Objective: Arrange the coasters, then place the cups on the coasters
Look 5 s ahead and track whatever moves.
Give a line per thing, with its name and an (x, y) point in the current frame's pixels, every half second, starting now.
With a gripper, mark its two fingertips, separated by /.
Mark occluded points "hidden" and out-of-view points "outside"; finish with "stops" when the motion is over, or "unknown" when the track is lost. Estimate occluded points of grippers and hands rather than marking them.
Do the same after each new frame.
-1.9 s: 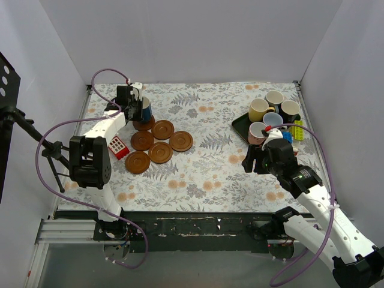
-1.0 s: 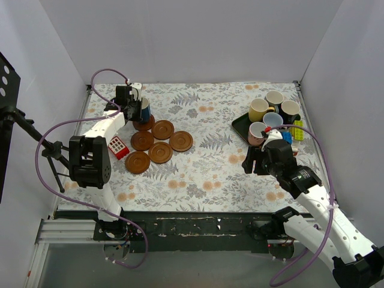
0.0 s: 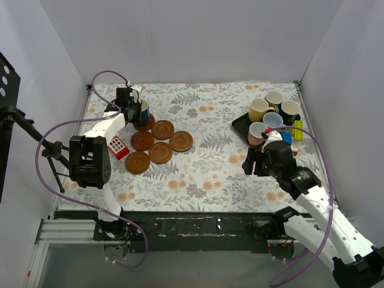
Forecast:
robot's left gripper: (138, 118)/(140, 118) (139, 118)/(140, 118) (139, 118)/(141, 118) (138, 118)/(140, 118) (136, 118)/(141, 118) (132, 117)/(144, 118) (122, 100)/(142, 101) (140, 108)/(160, 109) (148, 110)/(168, 112) stops
robot's right gripper: (242, 164)/(258, 164) (242, 164)/(258, 164) (242, 165)/(258, 165) (242, 165)/(258, 165) (242, 165)/(258, 165) (243, 166)/(259, 165) (252, 149)/(270, 148) (253, 125)/(271, 123) (283, 109)/(296, 110) (301, 109)/(310, 112) (297, 103)/(306, 106)

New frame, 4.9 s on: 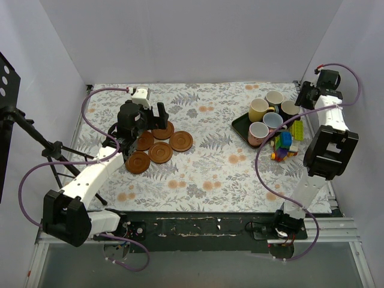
black mug: (289, 112) (289, 111) (289, 110) (295, 105) (277, 101) (245, 99) (220, 134) (216, 146) (217, 149) (217, 152) (217, 148)
robot's left gripper: (150, 112)/(169, 114) (150, 114)/(169, 116) (151, 116)/(170, 118) (151, 115)/(170, 118) (150, 114)/(169, 116) (148, 111)/(167, 112) (176, 128)/(193, 128) (193, 150)/(211, 151) (204, 148)/(215, 148) (212, 149)/(213, 149) (210, 148)/(211, 148)
robot's right gripper: (297, 103)/(306, 106) (296, 108)/(301, 110) (298, 109)/(298, 109) (304, 108)/(304, 108) (316, 85)/(316, 85) (263, 84)/(263, 84) (228, 137)/(228, 137) (226, 143)/(226, 143) (227, 146)/(227, 146) (226, 148)/(227, 148) (223, 147)/(233, 147)

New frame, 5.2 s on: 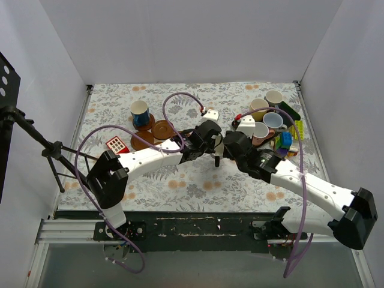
black mug: (217, 147) (178, 135) (157, 135) (144, 134) (142, 133) stops
robot's left gripper: (211, 143)/(212, 143) (171, 131)/(172, 132) (145, 130)/(146, 130) (136, 131)/(137, 131) (137, 128)/(138, 128) (136, 128)/(137, 128) (134, 128)/(135, 129) (134, 129)/(135, 129) (134, 130)/(135, 130) (134, 129)/(135, 129) (133, 126)/(136, 126)
robot's right gripper: (227, 145)/(238, 146) (237, 140)/(251, 140) (239, 143)/(252, 143) (242, 143)/(255, 143) (241, 145)/(254, 145) (240, 147)/(252, 147) (239, 150)/(251, 150) (239, 151)/(251, 151) stops

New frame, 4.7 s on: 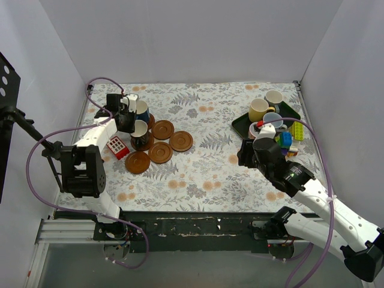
robot's left gripper: (134, 129)/(135, 129) (132, 125)/(138, 126) (127, 114)/(141, 117) (122, 107)/(142, 110) (122, 104)/(141, 104) (122, 110)/(142, 109) (122, 108)/(142, 108) (125, 108)/(145, 108) stops
robot's right gripper: (238, 153)/(250, 152) (237, 154)/(250, 154) (238, 154)/(250, 154) (240, 154)/(252, 153) (245, 141)/(258, 140) (273, 112)/(282, 113) (286, 88)/(295, 90) (283, 95)/(292, 96) (279, 98)/(286, 99) (279, 99)/(284, 100) (281, 101)/(283, 101)

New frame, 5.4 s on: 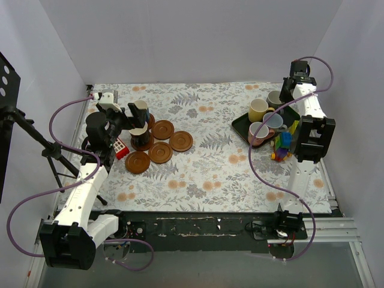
grey-green mug: (275, 101) (284, 85) (261, 84) (223, 122) (215, 139) (215, 145) (215, 150) (214, 152) (211, 156) stops
robot's left gripper: (127, 108)/(147, 109) (124, 108)/(144, 108) (121, 110)/(140, 107) (151, 115)/(170, 115) (188, 144)/(206, 144) (198, 145)/(213, 144) (205, 146)/(212, 146) (206, 147)/(207, 147) (208, 149)/(208, 150) (204, 149)/(213, 151) (206, 152)/(211, 153)
robot's right gripper: (284, 100)/(285, 101) (292, 88)/(294, 88) (283, 72)/(285, 72) (233, 118)/(234, 118) (224, 136)/(225, 136) (225, 141)/(226, 141) (223, 146)/(224, 147) (219, 147)/(224, 147) (215, 147)/(223, 147) (220, 153)/(222, 153) (222, 155)/(224, 155)

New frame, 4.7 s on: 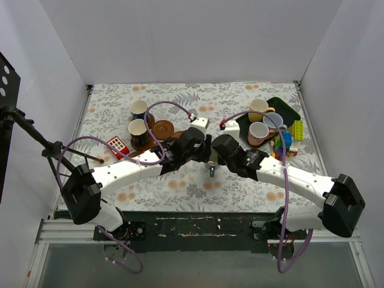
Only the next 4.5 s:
grey-green mug: (212, 157) (214, 159) (211, 159) (190, 154) (155, 151) (143, 152) (138, 154) stops
robot's left gripper: (204, 150)/(211, 152) (206, 154)/(211, 155) (209, 155)/(211, 155) (182, 147)/(183, 147) (146, 148)/(147, 148) (133, 148)/(134, 148) (129, 148)/(130, 149) stops
robot's right gripper: (221, 153)/(223, 153) (222, 155)/(224, 155) (221, 155)/(226, 155) (225, 143)/(238, 143) (237, 137)/(251, 138) (238, 138)/(251, 139) (237, 139)/(250, 139) (238, 138)/(251, 139) (239, 138)/(251, 139) (241, 140)/(254, 140)

